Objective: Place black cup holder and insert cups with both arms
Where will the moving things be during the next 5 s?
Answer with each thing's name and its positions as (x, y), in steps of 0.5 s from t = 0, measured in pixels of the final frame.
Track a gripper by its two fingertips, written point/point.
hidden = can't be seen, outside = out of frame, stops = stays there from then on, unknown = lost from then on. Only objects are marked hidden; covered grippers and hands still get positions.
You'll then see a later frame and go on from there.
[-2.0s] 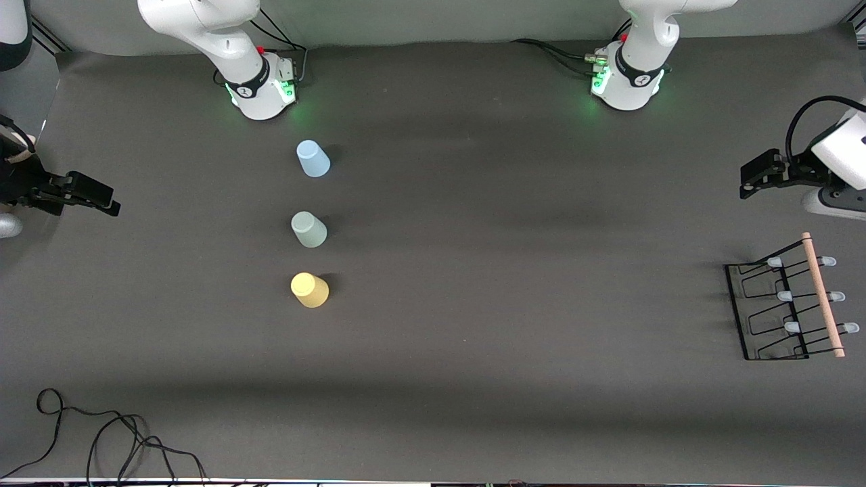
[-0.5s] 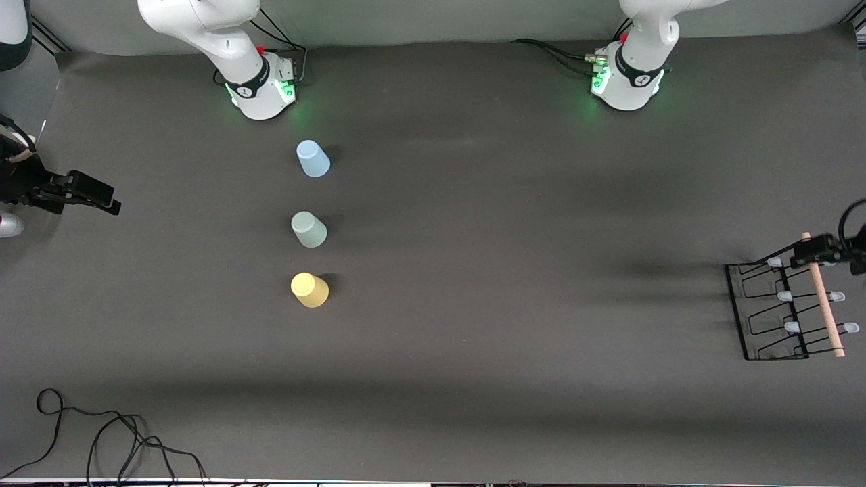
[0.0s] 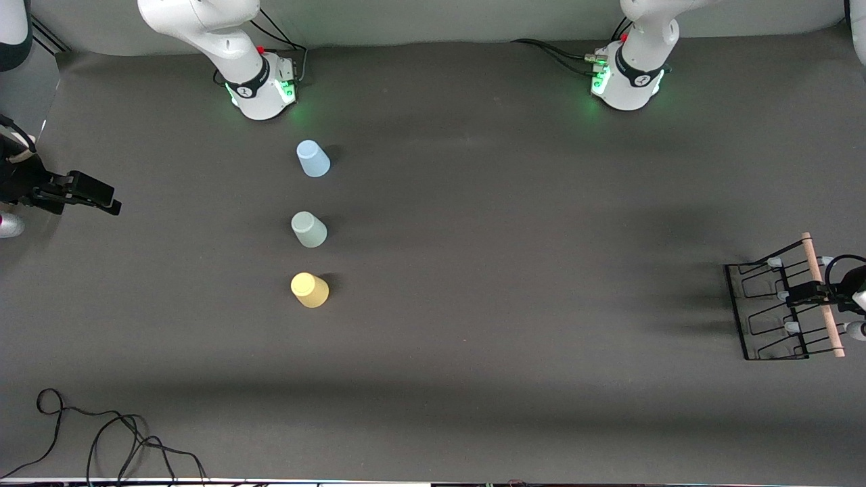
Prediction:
black wire cup holder with wooden handle: (788, 303) (787, 303) (779, 301) (722, 287) (616, 261) (549, 246) (483, 231) (438, 221) stops
robot's left gripper: (791, 302)/(839, 306) (799, 300)/(831, 303) (812, 304)/(820, 305) (753, 290)/(761, 291) (617, 251)/(625, 251) (468, 204)/(476, 204) (432, 208)/(439, 208) (432, 209)/(439, 209) (428, 220)/(458, 220) (503, 230)/(552, 228) (649, 246)/(704, 251)
robot's right gripper: (65, 209)/(117, 210) (65, 209)/(117, 210) (65, 209)/(117, 210) (65, 209)/(117, 210) (65, 209)/(117, 210) (69, 203)/(121, 204) (78, 202)/(128, 203) (106, 195)/(153, 197) (193, 202)/(236, 207) (237, 213)/(274, 218) (265, 225)/(299, 230)

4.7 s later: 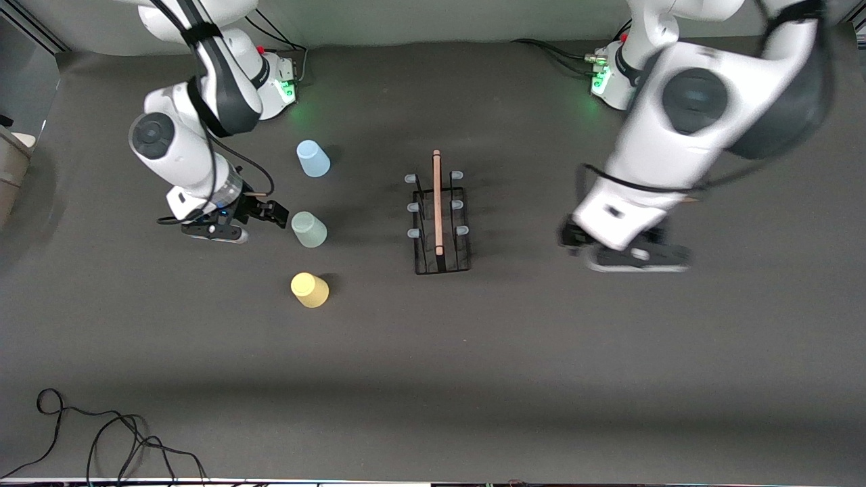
pale green cup: (309, 229) (309, 229) (309, 229) (328, 216) (358, 196) (383, 185) (399, 188) (413, 191) stops
robot's left gripper: (574, 250)/(626, 249) (703, 235)/(760, 240) (725, 237)/(784, 242) (751, 235)/(811, 239) (756, 233)/(816, 237) (756, 232)/(816, 238) (753, 231)/(813, 237) (750, 231)/(810, 238) stops
robot's right gripper: (247, 221)/(283, 225) (281, 226)/(313, 232) (285, 226)/(316, 231) (294, 221)/(317, 225) (318, 193)/(343, 200) (375, 172)/(401, 180) (391, 177)/(416, 184) (389, 175)/(423, 186) (371, 185)/(408, 197) (287, 247)/(326, 253) (278, 289)/(315, 293)

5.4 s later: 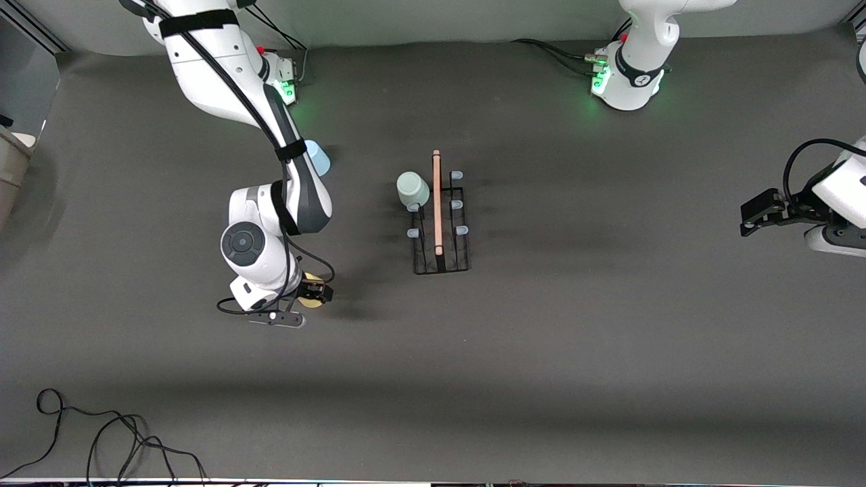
yellow cup: (310, 289) (310, 289) (310, 288) (303, 280) (337, 268) (373, 255) (410, 242) stops
robot's right gripper: (286, 294)/(321, 299) (290, 290)/(325, 292) (294, 281)/(321, 283) (290, 270)/(316, 272) (329, 243)/(357, 250) (387, 221)/(414, 230) (401, 227)/(427, 236) (398, 229)/(429, 240) (385, 225)/(421, 238) (280, 216)/(323, 224) (154, 200)/(201, 202)

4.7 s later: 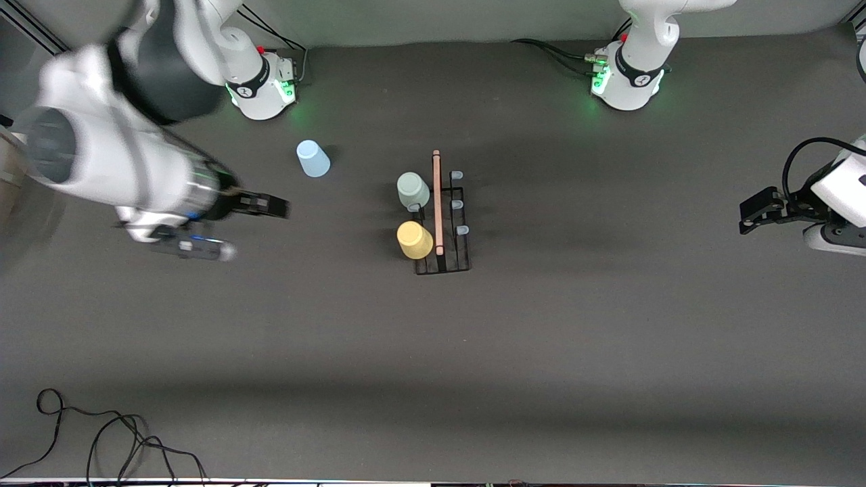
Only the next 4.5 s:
robot's right gripper: (240, 207)/(283, 212) (129, 202)/(180, 203) (112, 203)/(165, 204) (108, 207)/(160, 207) (93, 207)/(145, 206) (86, 198)/(136, 195) (72, 198)/(123, 195) (71, 200)/(122, 197) (80, 204)/(130, 202) (80, 203)/(131, 201)

